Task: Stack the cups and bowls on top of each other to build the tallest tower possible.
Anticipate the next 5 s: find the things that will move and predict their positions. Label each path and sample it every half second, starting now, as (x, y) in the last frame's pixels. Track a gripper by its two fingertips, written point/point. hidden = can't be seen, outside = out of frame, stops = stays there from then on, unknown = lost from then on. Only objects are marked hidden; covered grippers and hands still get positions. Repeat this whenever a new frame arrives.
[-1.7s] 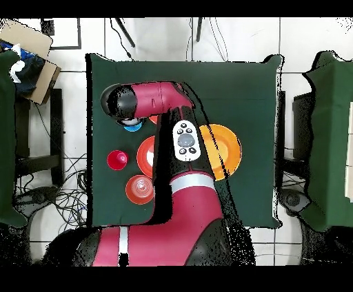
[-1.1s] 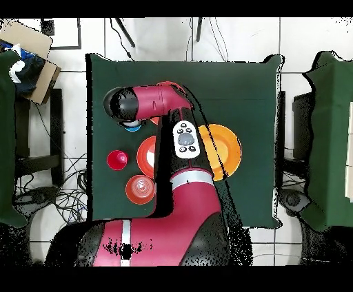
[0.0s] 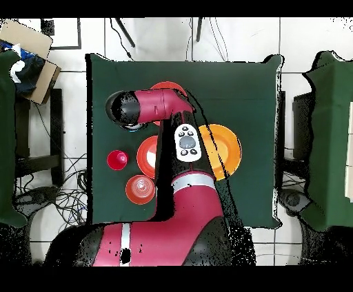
gripper: (135, 109)/(146, 109) (139, 112)/(150, 112) (139, 110)/(150, 110) (139, 110)/(150, 110) (139, 113)/(150, 113) (142, 112)/(152, 112) (149, 114)/(149, 114) (146, 116)/(148, 116) (145, 119)/(155, 119) (137, 118)/(148, 118) (130, 116)/(141, 116)

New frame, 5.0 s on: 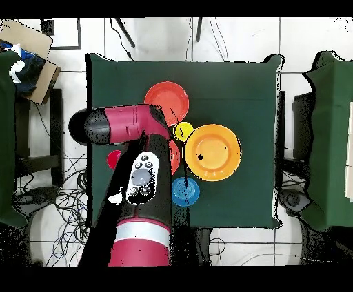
gripper: (130, 116)/(141, 116) (131, 117)/(142, 118) (133, 120)/(144, 121) (129, 120)/(140, 121) (121, 121)/(132, 122) (122, 121)/(133, 123) (122, 119)/(132, 121) (123, 122)/(133, 124) (122, 123)/(131, 124) (127, 123)/(127, 123) (127, 123)/(127, 123)

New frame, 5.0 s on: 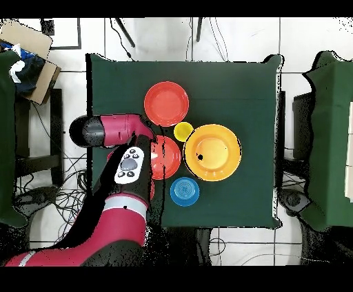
small blue cup: hidden hidden (166, 131) (165, 140) (162, 152) hidden hidden hidden hidden hidden (176, 171)
gripper: (127, 123)/(127, 123) (130, 123)/(130, 123) (153, 123)/(153, 123) (158, 133)/(158, 133) (153, 147)/(153, 147) (161, 156)/(161, 156) (169, 163)/(169, 163) (174, 168)/(174, 168) (181, 170)/(181, 170) (180, 169)/(180, 169) (171, 165)/(171, 165)

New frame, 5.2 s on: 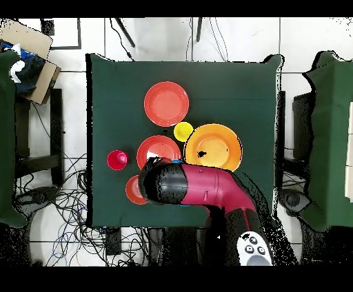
gripper: (167, 165)/(167, 165) (166, 168)/(166, 168) (174, 166)/(174, 166) (183, 162)/(183, 162) (190, 153)/(190, 153) (195, 150)/(195, 150) (199, 156)/(199, 156) (204, 160)/(204, 160) stops

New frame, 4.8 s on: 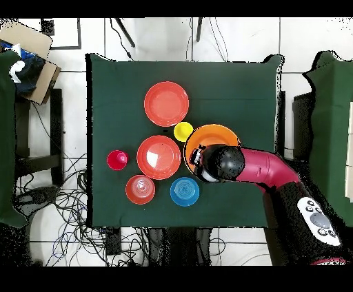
gripper: (203, 160)/(203, 160) (205, 160)/(205, 160) (206, 161)/(206, 161) (200, 160)/(210, 164) (199, 161)/(209, 164) (198, 156)/(208, 159) (198, 151)/(209, 154) (193, 149)/(205, 152) (184, 143)/(196, 146) (170, 134)/(183, 136) (156, 133)/(168, 135)

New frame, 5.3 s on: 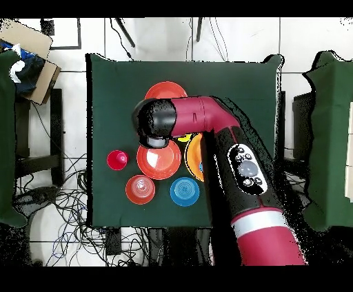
gripper: (153, 131)/(165, 133) (156, 128)/(168, 130) (157, 130)/(168, 132) (154, 132)/(165, 134) (152, 132)/(163, 133) (147, 132)/(158, 133) (141, 132)/(152, 133) (140, 134)/(151, 135) (145, 135)/(155, 137) (145, 138)/(155, 139) (146, 139)/(156, 140)

